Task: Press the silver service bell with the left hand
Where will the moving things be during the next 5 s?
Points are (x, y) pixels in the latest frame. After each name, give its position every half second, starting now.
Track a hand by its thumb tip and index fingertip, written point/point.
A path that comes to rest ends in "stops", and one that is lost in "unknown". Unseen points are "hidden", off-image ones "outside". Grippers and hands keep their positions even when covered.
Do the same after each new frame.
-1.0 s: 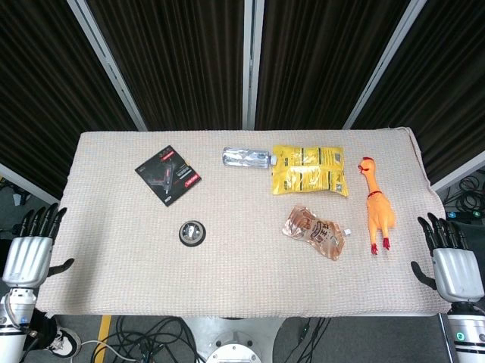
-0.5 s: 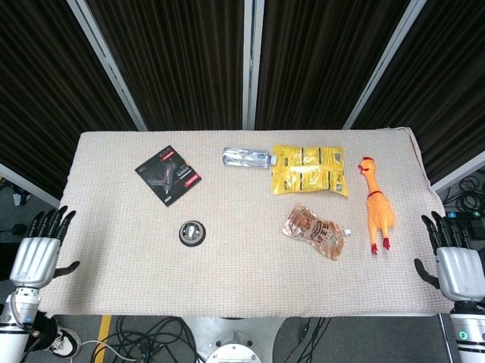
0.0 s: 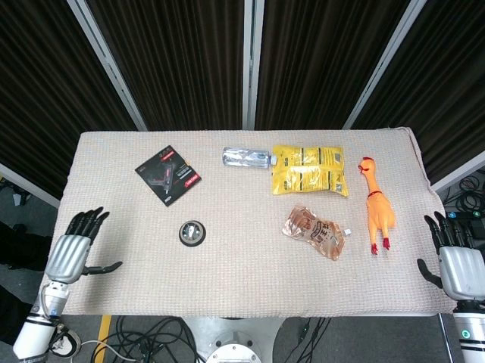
left hand: (121, 263)/(108, 213) (159, 265)/(150, 217) (183, 270)/(178, 224) (193, 272)/(189, 227) (200, 272)/(196, 228) (203, 276)/(201, 232) (203, 273)/(201, 229) (201, 268)/(199, 223) (201, 275)/(200, 231) (200, 269)/(197, 224) (196, 258)/(190, 209)
right hand: (419, 259)/(425, 216) (423, 261)/(430, 217) (426, 260)/(434, 217) (425, 261)/(433, 218) (425, 262)/(432, 219) (424, 262)/(432, 219) (424, 263)/(432, 220) (423, 263)/(431, 220) (425, 263)/(433, 220) stops

